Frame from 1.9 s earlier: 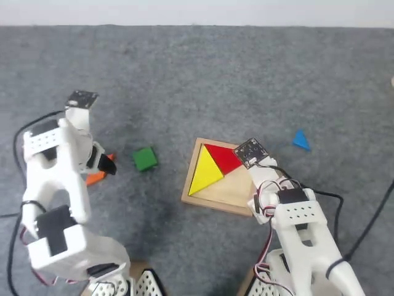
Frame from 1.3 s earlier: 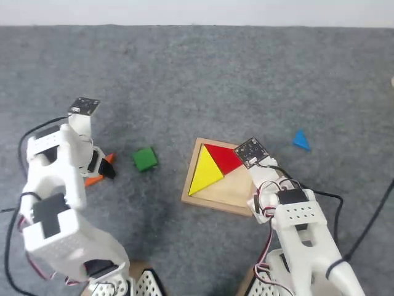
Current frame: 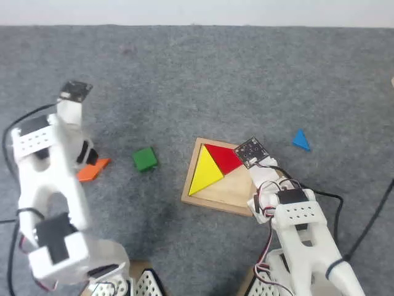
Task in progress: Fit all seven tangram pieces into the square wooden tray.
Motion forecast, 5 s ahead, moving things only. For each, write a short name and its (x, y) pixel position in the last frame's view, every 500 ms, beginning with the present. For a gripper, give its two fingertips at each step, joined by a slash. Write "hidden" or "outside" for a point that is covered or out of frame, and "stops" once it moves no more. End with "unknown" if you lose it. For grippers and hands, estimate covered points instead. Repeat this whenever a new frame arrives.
orange parallelogram: (93, 170) (94, 170) (94, 170) (90, 163) (127, 165) (175, 169) (224, 172) (234, 176) (235, 179) stops
left gripper: (76, 157)/(94, 165) (87, 164)/(103, 181) (89, 163)/(103, 179) (84, 157)/(97, 173) (122, 159)/(134, 174) (171, 163)/(182, 176) (219, 167)/(230, 179) (229, 169)/(240, 181) (226, 169)/(237, 180) (222, 173)/(231, 182) (234, 170)/(245, 180)
right gripper: (259, 208)/(263, 215) (259, 208)/(263, 215) (259, 208)/(263, 215) (259, 208)/(263, 215) (275, 206)/(279, 213) (296, 204)/(300, 211) (317, 202)/(321, 209) stops

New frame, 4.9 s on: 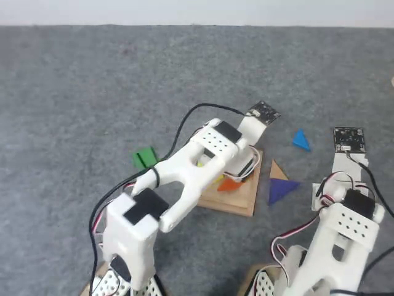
orange parallelogram: (235, 179) (235, 179) (236, 179) (238, 180) (241, 183) (241, 183) (242, 183) (244, 182) (247, 181) (249, 179) (249, 179)
left gripper: (233, 172)/(243, 181) (239, 163)/(250, 173) (211, 177)/(219, 185) (214, 180)/(222, 188) (211, 159)/(220, 166) (138, 116)/(152, 119) (104, 157)/(117, 157) (108, 159)/(121, 160) (112, 162)/(124, 162) stops
right gripper: (318, 200)/(321, 208) (319, 201)/(323, 208) (318, 200)/(321, 208) (318, 200)/(321, 208) (310, 197)/(314, 204) (270, 185)/(275, 191) (228, 192)/(232, 197) (232, 189)/(237, 195) (237, 186)/(242, 192) (239, 179)/(244, 186) (234, 178)/(239, 184)

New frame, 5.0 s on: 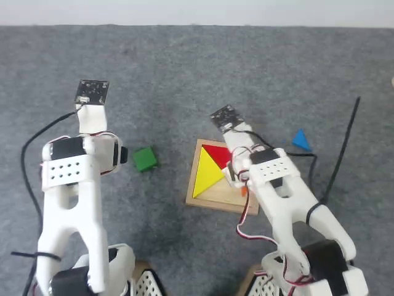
orange parallelogram: (249, 179) (250, 176) (251, 171) stops
left gripper: (112, 162)/(124, 162) (112, 162)/(124, 162) (112, 162)/(124, 162) (113, 163)/(125, 163) (114, 163)/(126, 164) (102, 159)/(116, 159) (86, 160)/(110, 160) (111, 164)/(139, 166) (131, 164)/(156, 168) (132, 155)/(156, 158) (127, 155)/(150, 157)
right gripper: (234, 178)/(239, 184) (231, 174)/(236, 179) (245, 160)/(250, 166) (268, 155)/(273, 161) (277, 174)/(282, 182) (293, 189)/(298, 198) (287, 195)/(292, 206) (276, 197)/(281, 210) (277, 196)/(282, 209) (288, 167)/(291, 182) (278, 163)/(280, 179)

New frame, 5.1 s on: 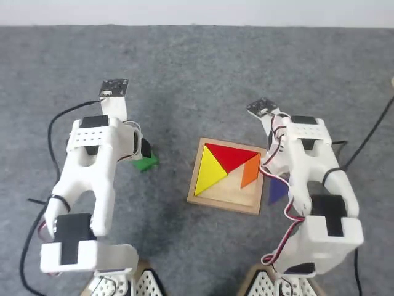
small tan triangle: hidden hidden hidden (262, 161) hidden (206, 182) hidden hidden hidden hidden (228, 183)
right gripper: (275, 163)/(277, 180) (266, 164)/(270, 180) (263, 160)/(267, 175) (258, 154)/(263, 168) (213, 165)/(221, 177) (199, 173)/(208, 184) (203, 173)/(211, 184) (211, 171)/(219, 181) (213, 172)/(221, 182) (218, 168)/(226, 178) (225, 162)/(232, 174)

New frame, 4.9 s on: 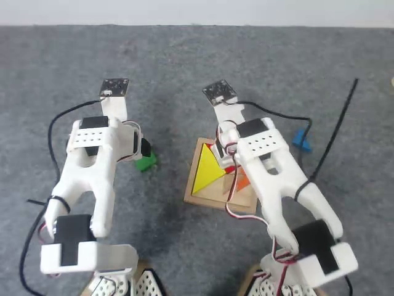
small tan triangle: (228, 183) (228, 184) (228, 184) (228, 184) (228, 184) (228, 184) hidden (234, 178) stops
right gripper: (224, 160)/(231, 171) (227, 171)/(234, 183) (228, 176)/(235, 188) (235, 171)/(241, 185) (224, 171)/(231, 185) (214, 171)/(222, 185) (207, 175)/(215, 187) (216, 165)/(223, 178) (241, 154)/(247, 169) (265, 143)/(270, 160) (290, 133)/(294, 150)

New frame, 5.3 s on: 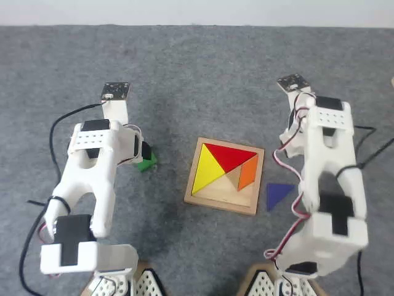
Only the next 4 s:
green square: (145, 159) (144, 160) (145, 162) (174, 167) (202, 174) (224, 189) stops
left gripper: (127, 158)/(150, 160) (129, 154)/(153, 155) (134, 157)/(156, 159) (166, 160)/(187, 168) (195, 166)/(216, 178) (216, 181)/(235, 193) (215, 182)/(229, 193) (208, 182)/(218, 191) (214, 174)/(223, 183)
right gripper: (289, 135)/(293, 153) (274, 171)/(278, 187) (273, 173)/(277, 189) (273, 174)/(277, 190) (273, 174)/(277, 190) (275, 175)/(280, 191) (284, 173)/(288, 188) (290, 172)/(293, 186) (291, 172)/(294, 186)

